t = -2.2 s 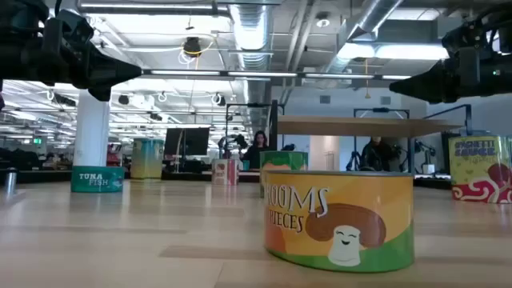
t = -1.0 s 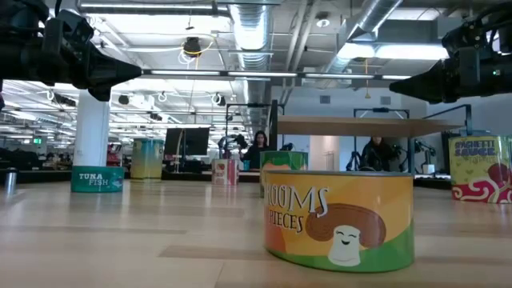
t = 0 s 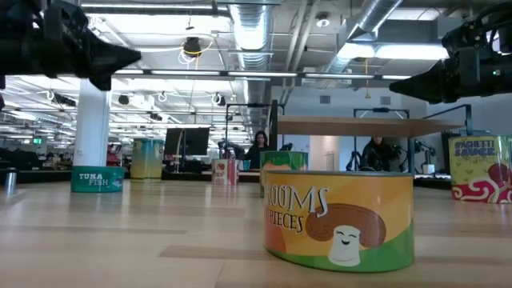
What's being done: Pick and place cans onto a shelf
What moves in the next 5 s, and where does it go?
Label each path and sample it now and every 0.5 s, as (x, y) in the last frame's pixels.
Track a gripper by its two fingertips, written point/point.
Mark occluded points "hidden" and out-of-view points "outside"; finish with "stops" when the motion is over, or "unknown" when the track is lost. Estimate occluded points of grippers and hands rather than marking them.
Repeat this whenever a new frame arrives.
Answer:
green and orange can: (284, 175) (284, 175) (284, 175) (284, 175) (284, 175) (285, 174) (292, 142) (304, 73) (301, 77) (299, 90) (297, 101)
robot's left gripper: (141, 55)/(140, 55) (158, 58)/(158, 58) (199, 78)/(199, 78) (225, 77)/(225, 77) (278, 130)/(276, 131) (277, 157)/(274, 160) (295, 116)/(294, 116) (311, 47)/(311, 46) (302, 61)/(302, 61) (305, 99)/(305, 99) (305, 107)/(306, 107)

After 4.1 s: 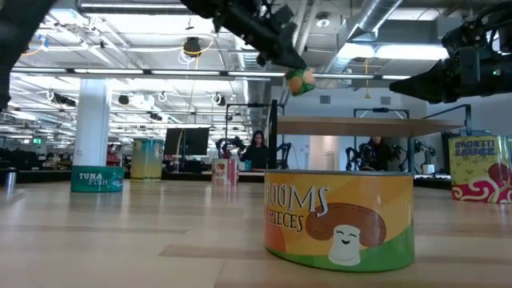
green and orange can: (301, 81) (299, 92) (297, 104) (295, 115) stops
robot's left gripper: (304, 68)/(304, 68) (304, 105)/(304, 105) (304, 107)/(305, 107) (303, 107)/(305, 107) (306, 88)/(308, 88) (322, 79)/(322, 79) (312, 53)/(312, 53) (271, 47)/(271, 47) (253, 49)/(253, 49) (253, 55)/(253, 55) (254, 63)/(254, 63)
robot's right gripper: (391, 89)/(390, 90) (390, 89)/(390, 90) (390, 90)/(390, 90) (390, 90)/(390, 90) (390, 90)/(390, 90) (390, 90)/(390, 90) (390, 90)/(390, 90) (390, 90)/(390, 91) (390, 89)/(390, 90) (393, 62)/(392, 62) (408, 97)/(407, 98)

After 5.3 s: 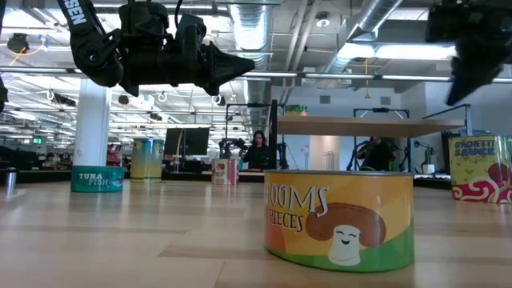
spaghetti sauce can: (482, 170) (461, 155) (440, 140) (404, 127) (361, 116) (329, 108) stops
robot's left gripper: (254, 66)/(254, 66) (254, 68)/(254, 68) (254, 69)/(254, 69) (254, 69)/(254, 69) (254, 69)/(254, 69) (254, 69)/(254, 69) (254, 69)/(254, 69) (254, 69)/(254, 69) (254, 73)/(254, 73) (254, 74)/(254, 74) (254, 80)/(254, 80)
robot's right gripper: (454, 102)/(452, 106) (483, 148)/(480, 145) (461, 130)/(460, 130) (360, 53)/(360, 53) (333, 86)/(333, 86) (331, 100)/(331, 100) (333, 100)/(332, 100) (333, 91)/(332, 90) (327, 45)/(327, 45) (338, 37)/(338, 38) (351, 59)/(350, 59)

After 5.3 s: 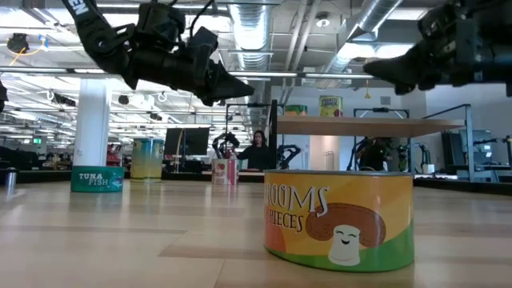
teal and yellow corn can: (147, 160) (147, 160) (147, 160) (149, 160) (156, 158) (193, 142) (239, 128) (288, 141) (297, 150) (299, 155) (306, 158)
robot's left gripper: (253, 92)/(253, 92) (182, 108)/(182, 108) (156, 121)/(159, 124) (152, 142)/(153, 146) (158, 142)/(158, 142) (179, 116)/(179, 116) (237, 80)/(237, 80) (295, 99)/(295, 99) (306, 111)/(306, 111) (303, 116)/(303, 116) (292, 83)/(291, 82)

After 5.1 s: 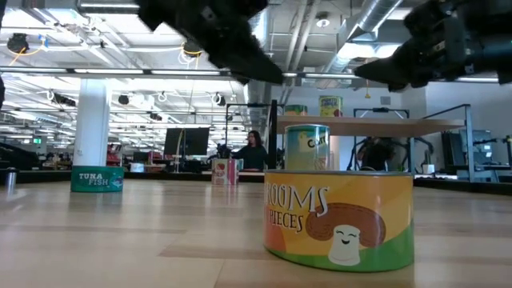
teal and yellow corn can: (307, 158) (307, 158) (308, 158) (325, 138) (343, 82) (364, 87) (366, 106) stops
robot's left gripper: (281, 80)/(281, 79) (240, 73)/(240, 73) (234, 91)/(234, 91) (234, 93)/(234, 93) (233, 96)/(233, 96) (234, 94)/(234, 94) (234, 94)/(234, 94) (234, 94)/(234, 94) (234, 92)/(234, 92) (235, 89)/(235, 89) (233, 85)/(233, 85)
robot's right gripper: (355, 71)/(355, 71) (330, 94)/(325, 95) (326, 138)/(318, 135) (327, 129)/(327, 129) (345, 41)/(345, 41) (363, 68)/(363, 68) (356, 91)/(356, 91) (356, 91)/(357, 91) (354, 72)/(355, 72) (337, 59)/(337, 59) (351, 62)/(350, 62)

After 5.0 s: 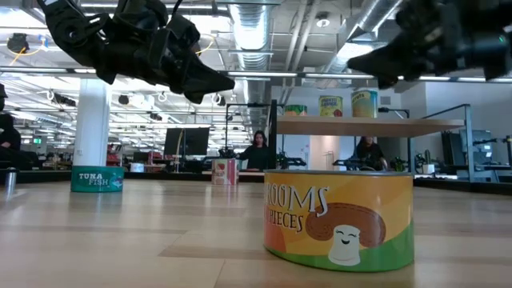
teal tuna fish can: (98, 179) (98, 179) (98, 179) (98, 179) (98, 179) (100, 179) (165, 162) (288, 150) (309, 160) hidden hidden
robot's left gripper: (233, 85)/(233, 85) (228, 100)/(228, 100) (159, 116)/(159, 115) (111, 137)/(106, 138) (116, 139)/(110, 140) (108, 170)/(98, 172) (161, 153)/(161, 153) (286, 142)/(286, 142) (307, 153)/(307, 153) (312, 163)/(312, 163) (309, 122)/(309, 122)
robot's right gripper: (351, 62)/(350, 62) (374, 50)/(374, 51) (372, 41)/(372, 41) (373, 35)/(373, 36) (372, 38)/(372, 38) (374, 32)/(373, 33) (373, 31)/(373, 31) (369, 32)/(369, 32) (365, 42)/(365, 42) (364, 45)/(364, 45) (342, 67)/(342, 67)

